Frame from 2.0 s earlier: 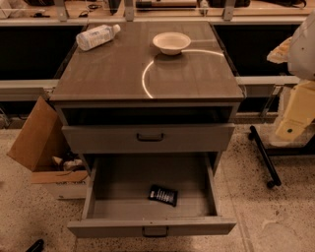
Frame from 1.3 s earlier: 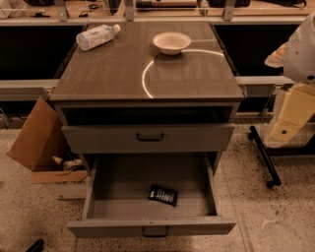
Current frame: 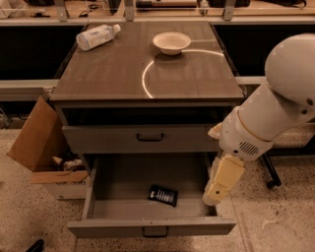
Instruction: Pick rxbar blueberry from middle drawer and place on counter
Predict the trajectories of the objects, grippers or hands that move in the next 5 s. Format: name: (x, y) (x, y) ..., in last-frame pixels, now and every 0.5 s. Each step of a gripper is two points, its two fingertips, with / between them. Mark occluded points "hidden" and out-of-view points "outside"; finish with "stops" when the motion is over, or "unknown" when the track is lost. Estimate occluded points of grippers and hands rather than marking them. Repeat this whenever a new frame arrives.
white gripper with yellow fingers: (208, 203)/(209, 134) (194, 208)/(200, 141) (173, 211)/(185, 151) (172, 211)/(183, 152) (171, 212)/(181, 156) (169, 213)/(179, 160) (168, 212)/(179, 161) (167, 209)/(178, 160) (164, 208)/(177, 160) (162, 206)/(175, 161) (161, 205)/(173, 161)

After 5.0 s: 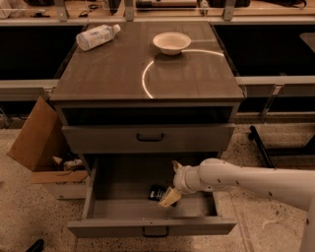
dark blue snack bar: (163, 195) (163, 195) (163, 195) (163, 195) (163, 195) (163, 195) (164, 195) (169, 194) (173, 190) (180, 186) (178, 185)
white gripper with yellow fingers: (161, 205)/(173, 161) (158, 207)/(169, 164) (156, 209)/(166, 167) (154, 209)/(163, 170) (153, 207)/(161, 175) (153, 205)/(160, 181) (156, 199)/(159, 185) (160, 197)/(164, 182) (163, 193)/(167, 178) (170, 191)/(174, 175) (169, 191)/(172, 174)

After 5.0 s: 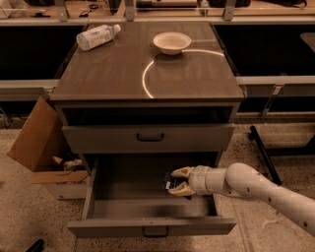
dark blue snack bar: (178, 185) (180, 177) (182, 169) (186, 165) (196, 144) (203, 127) (203, 122) (202, 95) (198, 77) (192, 68) (188, 67)
white gripper with yellow fingers: (169, 191)/(172, 174) (172, 185)/(173, 166) (175, 178)/(174, 158) (177, 174)/(177, 153) (185, 155)/(186, 132) (190, 138)/(192, 115) (190, 132)/(192, 109) (190, 104)/(194, 81) (187, 83)/(191, 61) (181, 73)/(185, 53) (177, 70)/(180, 52)

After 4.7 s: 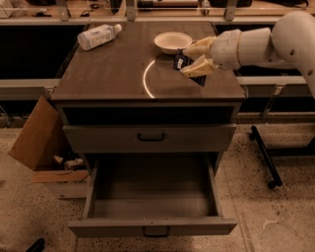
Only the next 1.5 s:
dark blue snack bar: (191, 67) (186, 67) (181, 69) (176, 73)
white gripper with yellow fingers: (180, 71)/(183, 52) (176, 69)/(178, 52) (177, 73)/(180, 46) (180, 79)/(186, 36)

